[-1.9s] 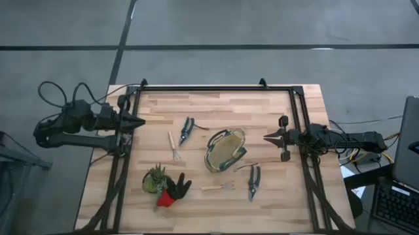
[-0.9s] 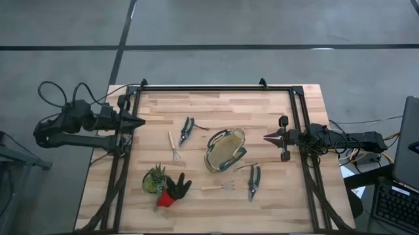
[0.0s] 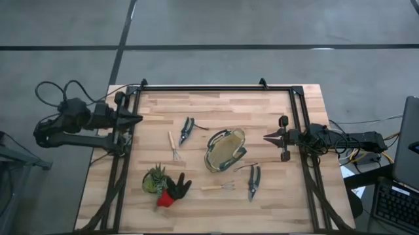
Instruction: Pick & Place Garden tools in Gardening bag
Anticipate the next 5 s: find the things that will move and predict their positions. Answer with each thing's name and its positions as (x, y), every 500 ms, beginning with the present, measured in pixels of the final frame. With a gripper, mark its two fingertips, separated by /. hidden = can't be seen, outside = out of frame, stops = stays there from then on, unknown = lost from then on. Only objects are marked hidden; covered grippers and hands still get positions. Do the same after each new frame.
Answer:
red and black gardening glove: (174, 191) (174, 191) (174, 191) (174, 191) (174, 191) (174, 191) (175, 193) (182, 190) (192, 178) (207, 162) (223, 145)
robot's left gripper: (155, 120)/(155, 121) (163, 123)/(162, 125) (187, 145)/(187, 147) (187, 153)/(187, 158) (181, 162)/(181, 168) (183, 174)/(182, 179) (184, 178)/(183, 182) (186, 181)/(186, 181) (195, 169)/(195, 169) (206, 145)/(206, 146) (222, 136)/(222, 136)

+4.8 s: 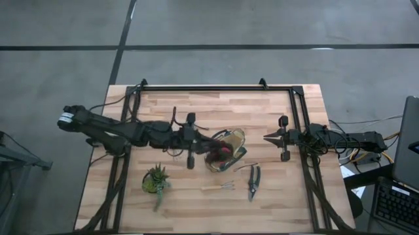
red and black gardening glove: (219, 153) (227, 137) (225, 144) (224, 149) (222, 152) (221, 154) stops
robot's left gripper: (217, 140)/(217, 141) (225, 130)/(225, 130) (223, 136)/(223, 137) (218, 147)/(218, 148) (214, 145)/(214, 149) (211, 140)/(212, 147) (211, 140)/(211, 147) (216, 153)/(215, 159) (210, 134)/(211, 140) (219, 148)/(218, 153) (217, 152)/(217, 157)

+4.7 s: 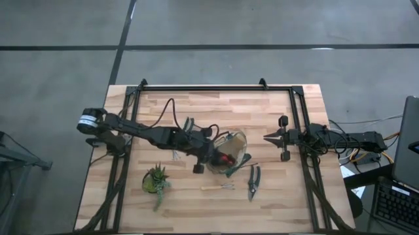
robot's left gripper: (219, 155)/(218, 160) (212, 138)/(212, 143) (209, 139)/(209, 143) (202, 155)/(202, 160) (197, 168)/(196, 173) (192, 134)/(194, 138) (183, 132)/(184, 136) (180, 135)/(185, 142) (180, 135)/(185, 144) (181, 134)/(185, 141) (182, 136)/(183, 137)

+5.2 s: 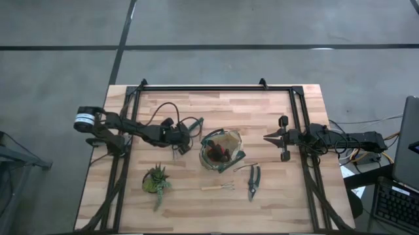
green-handled pruning shears: (193, 128) (196, 127) (202, 126) (213, 124) (221, 130) (227, 133) (228, 132) (228, 130) stops
robot's left gripper: (182, 135)/(183, 136) (184, 134)/(184, 134) (189, 129)/(189, 129) (201, 130)/(201, 130) (210, 140)/(210, 140) (217, 144)/(217, 144) (220, 143)/(220, 143) (220, 141)/(220, 141) stops
robot's right gripper: (263, 139)/(263, 137) (263, 139)/(263, 137) (263, 139)/(263, 137) (263, 139)/(263, 137) (264, 138)/(264, 137) (270, 141)/(270, 140) (272, 147)/(271, 146) (258, 154)/(258, 153) (243, 147)/(244, 146) (233, 146)/(233, 145) (229, 142)/(228, 142)

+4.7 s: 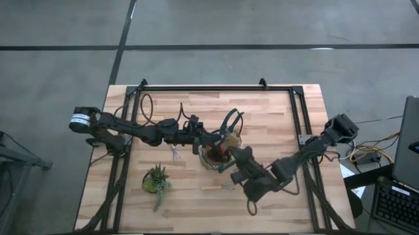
green-handled pruning shears: (228, 126) (228, 127) (228, 127) (228, 129) (228, 130) (221, 130) (216, 129) (217, 133) (217, 136) stops
robot's left gripper: (221, 138)/(221, 138) (221, 138)/(221, 139) (221, 139)/(221, 139) (220, 142)/(220, 142) (220, 143)/(220, 143) (220, 146)/(220, 146) (220, 148)/(220, 148) (219, 152)/(219, 152) (218, 154)/(218, 154) stops
robot's right gripper: (229, 147)/(229, 146) (229, 141)/(229, 140) (228, 142)/(228, 140) (228, 141)/(227, 139) (227, 140)/(226, 139) (224, 140)/(224, 139) (224, 139)/(224, 139) (229, 140)/(229, 140) (228, 161)/(227, 159) (223, 167)/(221, 166) (218, 162)/(217, 162)

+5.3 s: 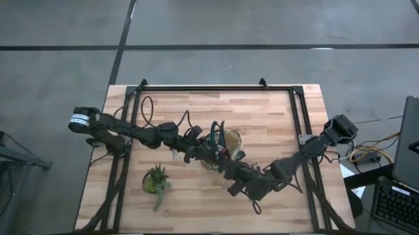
green-handled pruning shears: (218, 139) (219, 139) (219, 140) (220, 141) (221, 143) (219, 152) (221, 153) (224, 154) (226, 153) (228, 150) (229, 148)
robot's left gripper: (217, 158)/(217, 158) (217, 158)/(217, 158) (217, 156)/(217, 157) (213, 155)/(210, 158) (209, 152)/(206, 156) (206, 149)/(202, 154) (200, 132)/(200, 138) (195, 126)/(195, 132) stops
robot's right gripper: (218, 161)/(216, 160) (216, 160)/(216, 160) (216, 159)/(216, 159) (214, 158)/(214, 158) (216, 159)/(216, 159) (216, 166)/(216, 166) (215, 167)/(215, 166) (203, 169)/(203, 168) (192, 174)/(192, 173) (199, 160)/(200, 159) (202, 152)/(202, 152)

